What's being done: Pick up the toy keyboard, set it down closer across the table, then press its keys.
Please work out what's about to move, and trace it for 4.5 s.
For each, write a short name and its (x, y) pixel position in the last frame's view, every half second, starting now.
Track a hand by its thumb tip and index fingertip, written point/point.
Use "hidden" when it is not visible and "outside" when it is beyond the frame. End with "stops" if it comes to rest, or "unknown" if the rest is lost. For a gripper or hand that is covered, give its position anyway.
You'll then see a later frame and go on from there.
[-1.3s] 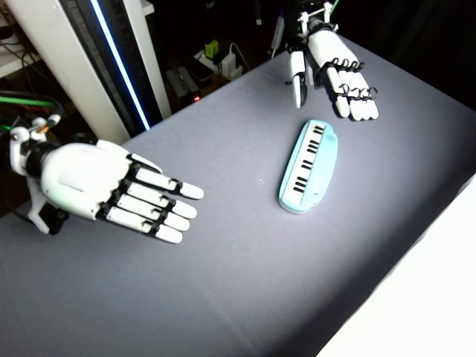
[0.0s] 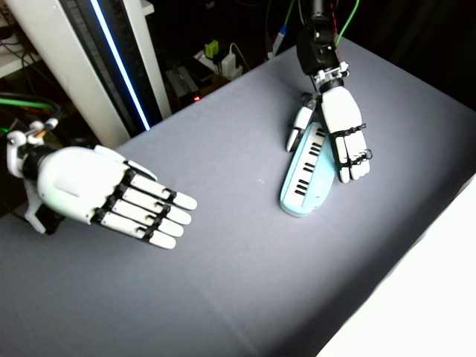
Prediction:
light blue toy keyboard: (310, 170) (306, 167) (284, 165) (239, 182) (218, 195) (217, 198) stops
left robot hand: (156, 179)/(195, 205) (155, 179)/(194, 205) (155, 172)/(192, 199) (155, 158)/(192, 185) (161, 155)/(200, 181) (172, 160)/(211, 185) (183, 164)/(223, 189) (180, 163)/(222, 188) (173, 154)/(216, 177) (165, 142)/(210, 159)
right robot hand: (289, 150)/(345, 181) (289, 148)/(339, 178) (273, 145)/(310, 177) (240, 156)/(260, 197) (242, 155)/(261, 192) (272, 137)/(301, 163) (302, 120)/(341, 134) (306, 115)/(349, 125) (308, 109)/(356, 114) (311, 99)/(367, 98)

